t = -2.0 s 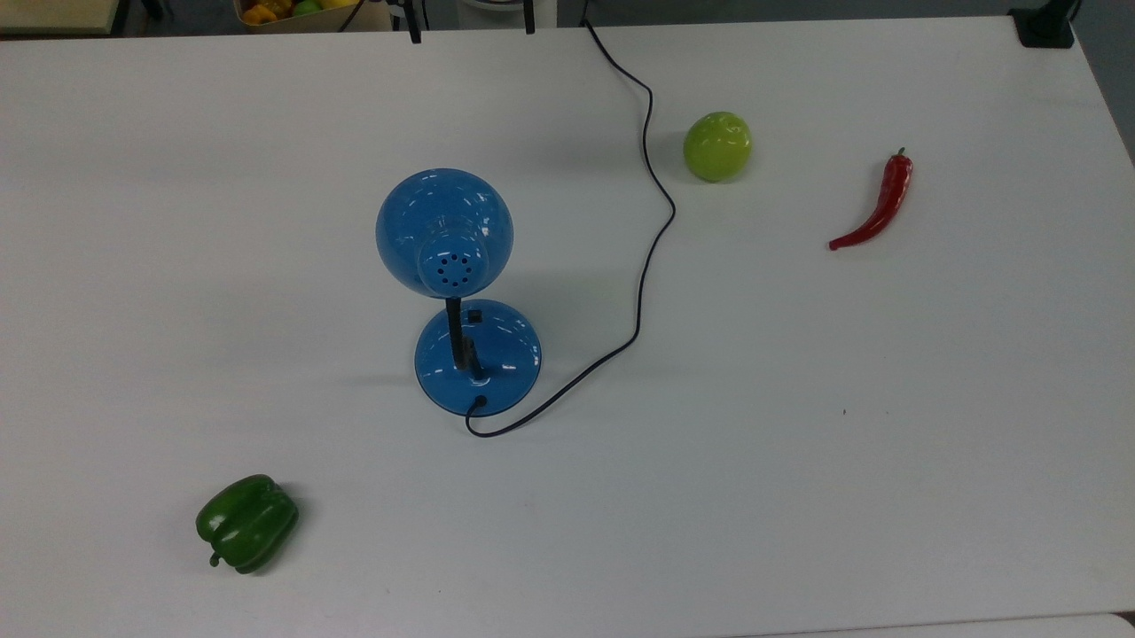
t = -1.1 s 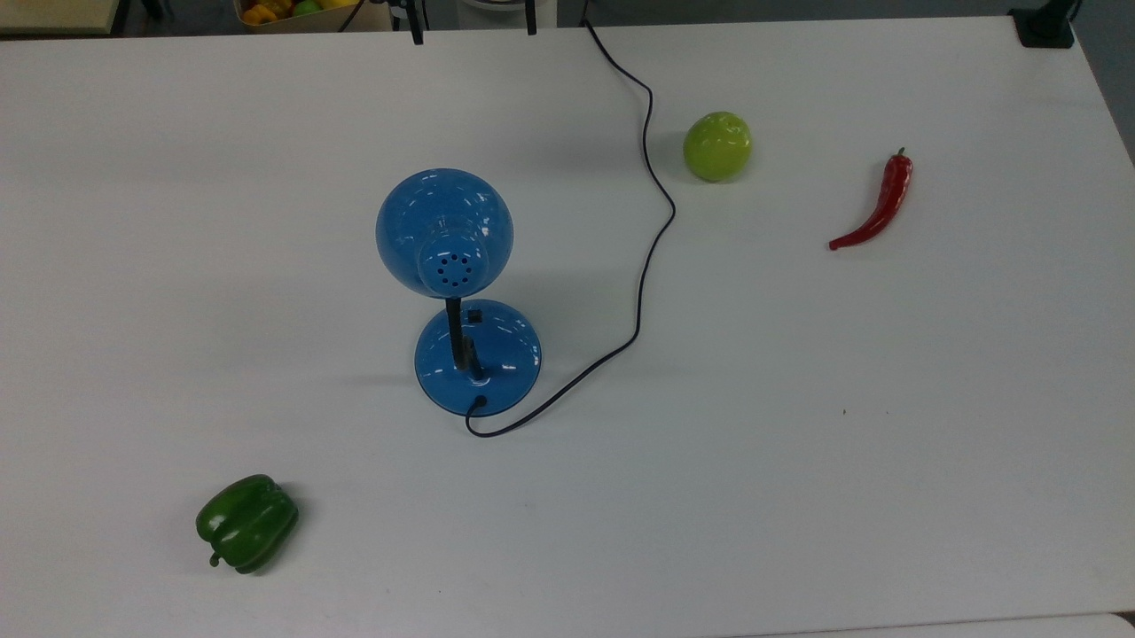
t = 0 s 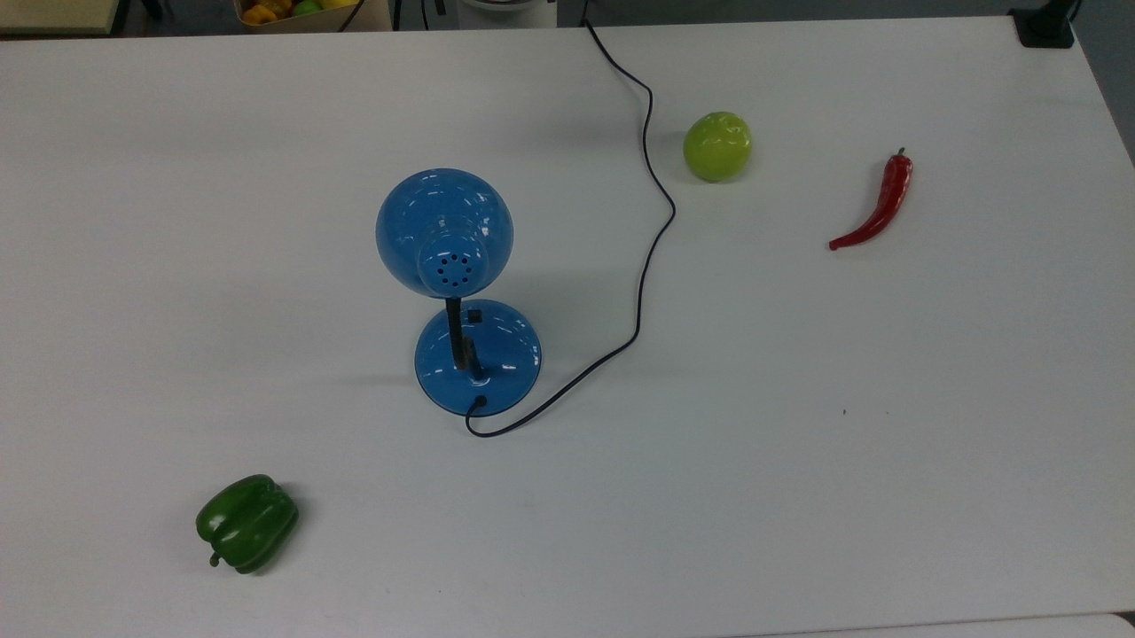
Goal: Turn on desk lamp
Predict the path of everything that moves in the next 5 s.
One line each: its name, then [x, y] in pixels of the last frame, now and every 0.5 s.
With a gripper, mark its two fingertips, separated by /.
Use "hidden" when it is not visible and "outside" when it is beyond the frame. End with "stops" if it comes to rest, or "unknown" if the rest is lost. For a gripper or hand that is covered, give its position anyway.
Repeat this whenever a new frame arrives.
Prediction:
robot gripper: outside [436, 14]/[544, 4] [465, 23]/[515, 17] [476, 25]/[485, 25] [462, 46]/[471, 46] [444, 109]/[453, 109] [446, 186]/[455, 186] [446, 241]/[455, 241] [447, 274]/[456, 274] [454, 302]/[463, 302] [463, 316]/[472, 315]

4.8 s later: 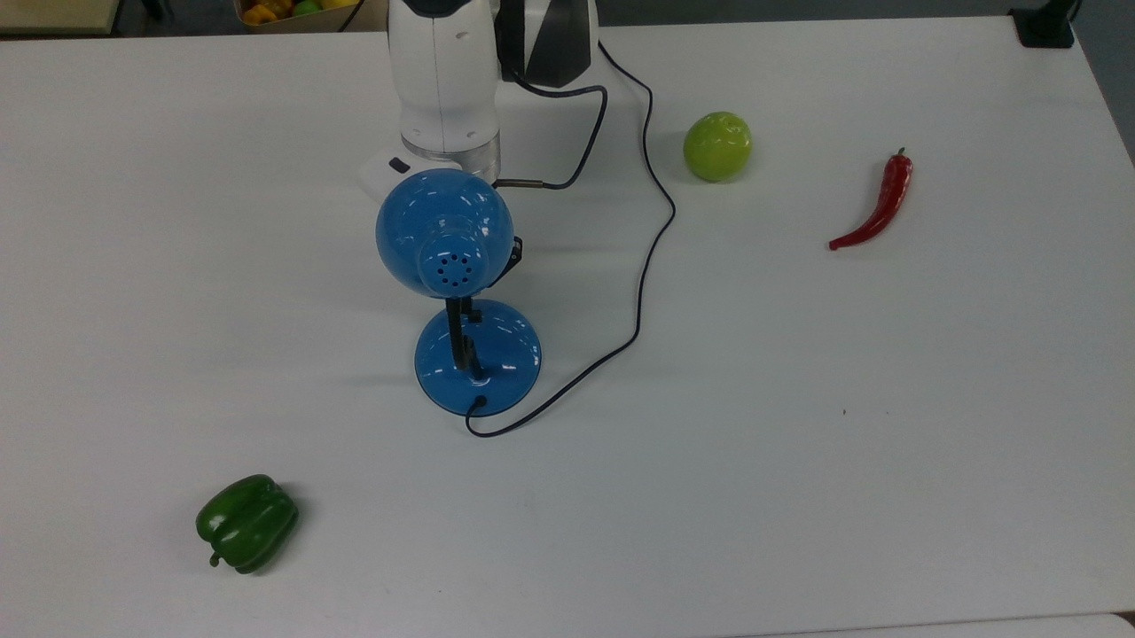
robot gripper: [461, 314]/[470, 314] [468, 321]/[477, 319] [468, 321]/[477, 319] [466, 326]/[475, 326] [466, 326]/[475, 326] [466, 328]/[475, 328] [466, 329]/[475, 329] [466, 309]/[475, 307] [461, 225]/[470, 225] [424, 106]/[478, 108] outside

